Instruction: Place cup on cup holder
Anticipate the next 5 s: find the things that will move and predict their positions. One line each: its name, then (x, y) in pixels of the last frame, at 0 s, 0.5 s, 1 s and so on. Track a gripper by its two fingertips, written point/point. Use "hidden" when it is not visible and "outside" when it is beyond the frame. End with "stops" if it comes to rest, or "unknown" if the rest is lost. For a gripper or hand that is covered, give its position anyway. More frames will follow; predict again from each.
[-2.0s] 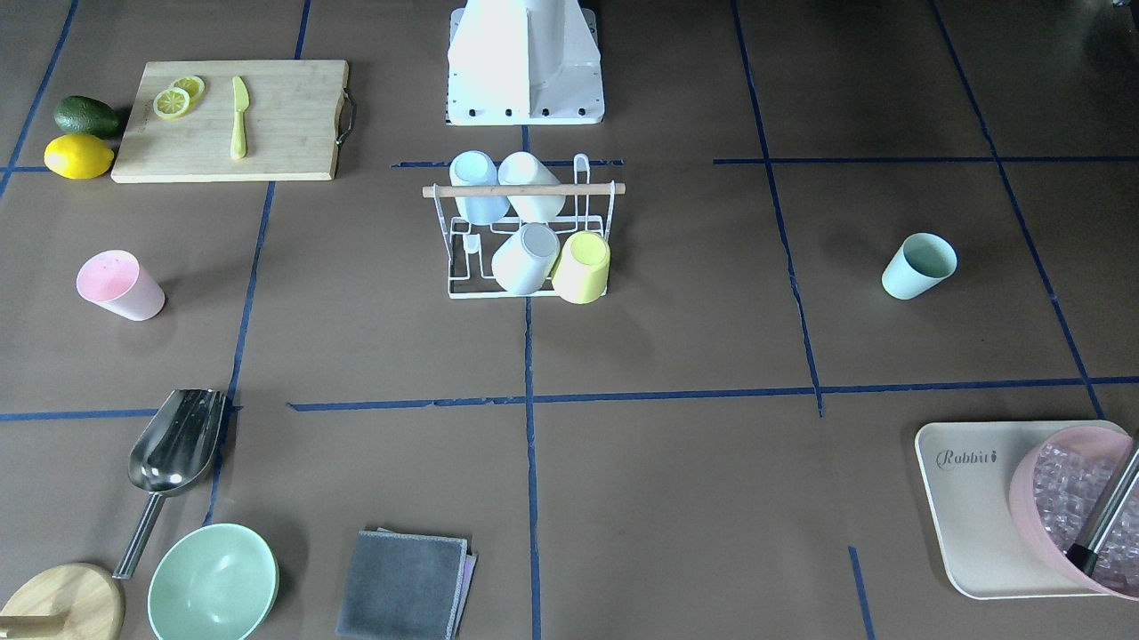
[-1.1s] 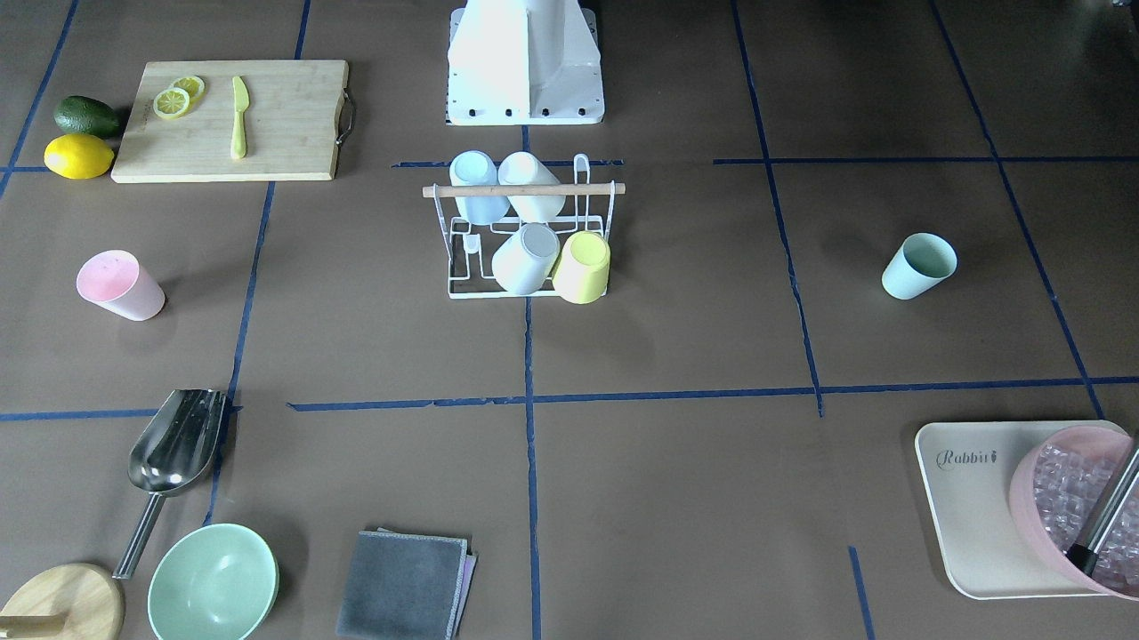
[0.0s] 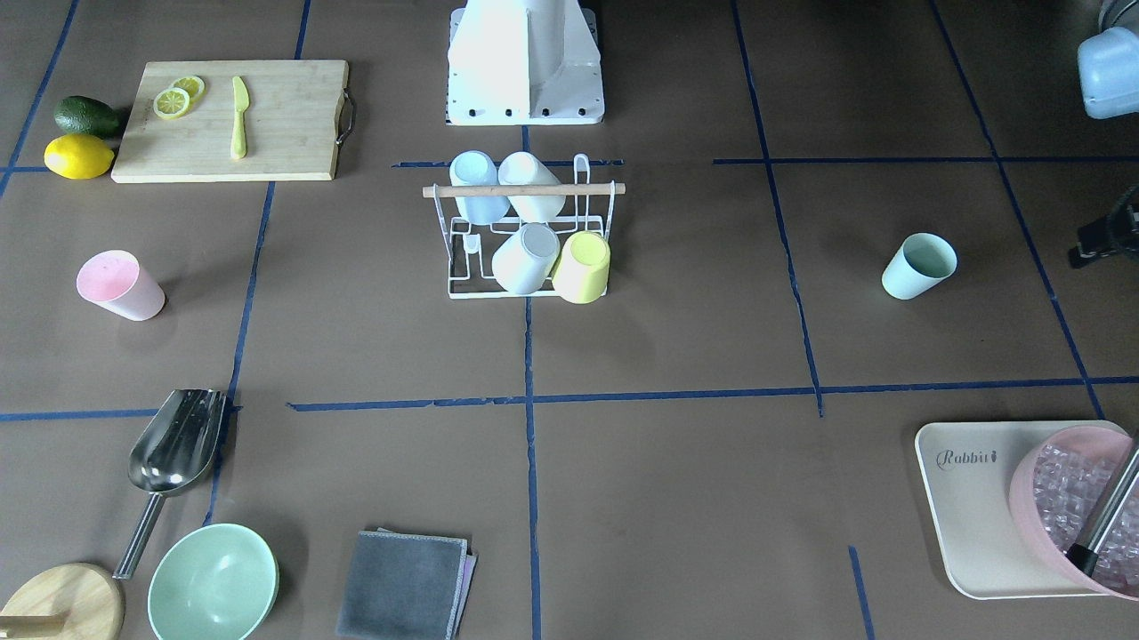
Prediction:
robot's left gripper: outside/(1075, 261) (1004, 276)/(928, 266) (943, 273)/(873, 259) (948, 306)/(882, 280) (954, 322)/(892, 295) (957, 316)/(896, 295) (952, 308)/(892, 289) (946, 297)/(887, 281) (947, 288)/(888, 275) (943, 284)/(885, 273) (938, 279)/(885, 269)
robot's right gripper: outside outside outside (9, 319)/outside (83, 322)/(15, 329) (123, 328)/(58, 333) (146, 321)/(82, 327) (161, 308)/(97, 314) (164, 299)/(101, 307) (163, 292)/(103, 300) (151, 286)/(106, 292)

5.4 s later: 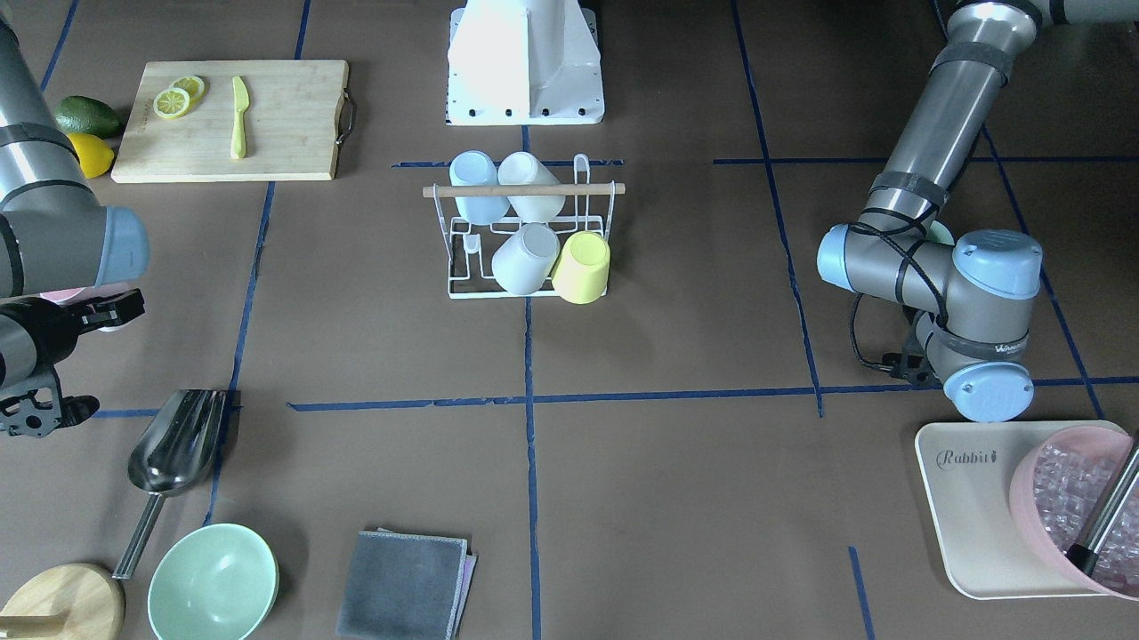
pink cup: (93, 290) (90, 300) (96, 317) (109, 340) (121, 342) (134, 340) (178, 318) (246, 281) (314, 244) (365, 233) (409, 233)
mint green cup: (918, 256) hidden hidden hidden hidden (737, 293) (725, 274) (704, 240) (684, 207) (650, 162) (611, 113)
robot's left gripper: (926, 265)/(884, 260) (917, 271)/(874, 263) (907, 323)/(862, 300) (843, 357)/(805, 322) (750, 362)/(723, 319) (737, 338)/(711, 293) (714, 310)/(683, 263) (679, 265)/(653, 212) (667, 231)/(647, 181) (639, 197)/(617, 152) (588, 126)/(568, 82)
robot's right gripper: (138, 296)/(88, 305) (136, 307)/(85, 327) (135, 315)/(82, 345) (159, 321)/(111, 361) (163, 330)/(116, 379) (184, 325)/(141, 383) (211, 304)/(170, 370) (253, 269)/(209, 337) (355, 228)/(317, 295) (422, 211)/(389, 271) (459, 215)/(427, 266)

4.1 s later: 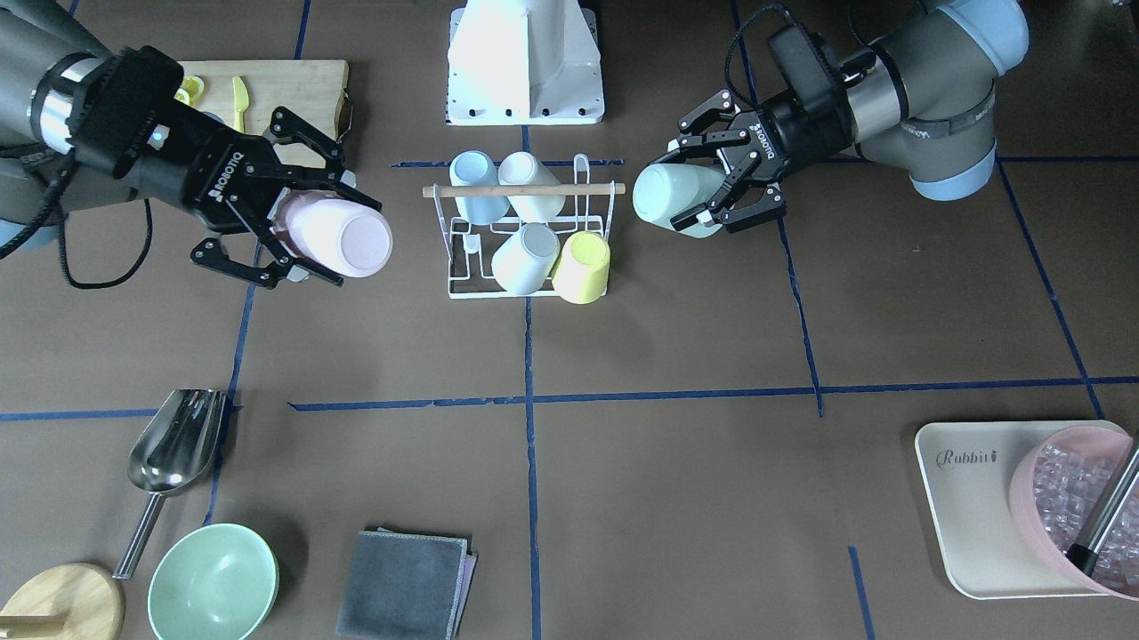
pink cup: (333, 233) (377, 233) (422, 233) (455, 232) (488, 231) (486, 229) (483, 232) (477, 247) (472, 261) stops
mint green cup: (678, 197) (639, 148) (600, 100) (591, 106) (582, 112) (576, 119) (572, 127) (575, 137) (578, 148) (580, 159) (581, 170)
robot's left gripper: (667, 226)/(646, 178) (618, 176)/(596, 131) (591, 119)/(571, 75) (591, 118)/(571, 76) (575, 129)/(556, 89) (567, 139)/(548, 99) (562, 143)/(543, 103) (566, 154)/(547, 115) (571, 165)/(551, 127) (587, 173)/(558, 120) (587, 157)/(558, 102)
robot's right gripper: (385, 218)/(350, 283) (434, 214)/(401, 271) (468, 213)/(438, 263) (510, 212)/(486, 257) (525, 216)/(505, 258) (526, 216)/(506, 257) (520, 208)/(502, 248) (514, 205)/(497, 243) (501, 203)/(475, 257) (484, 227)/(454, 286) (450, 286)/(411, 352)

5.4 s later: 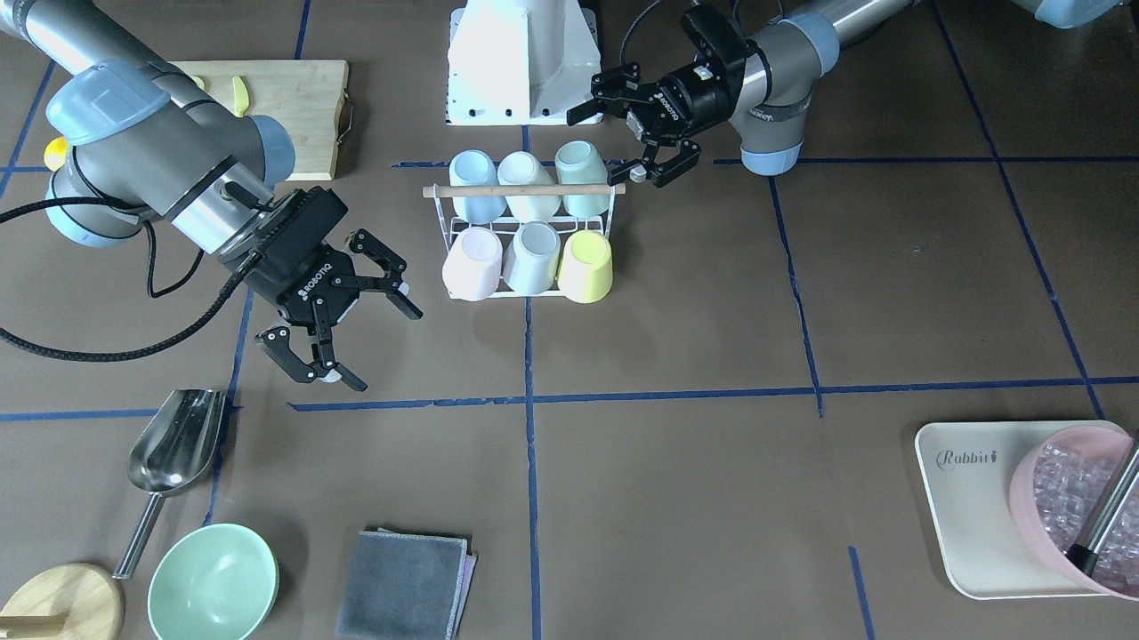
robot's left gripper: (604, 181)/(565, 126) (666, 263)/(606, 207) (806, 342)/(730, 288) (898, 295)/(820, 261) (945, 261)/(877, 237) (1042, 251)/(972, 242) outside/(1096, 240) outside outside stops
robot's right gripper: (419, 324)/(369, 389) (377, 348)/(316, 406) (321, 363)/(251, 410) (277, 361)/(203, 398) (236, 352)/(160, 387) (79, 350)/outside outside outside outside outside outside

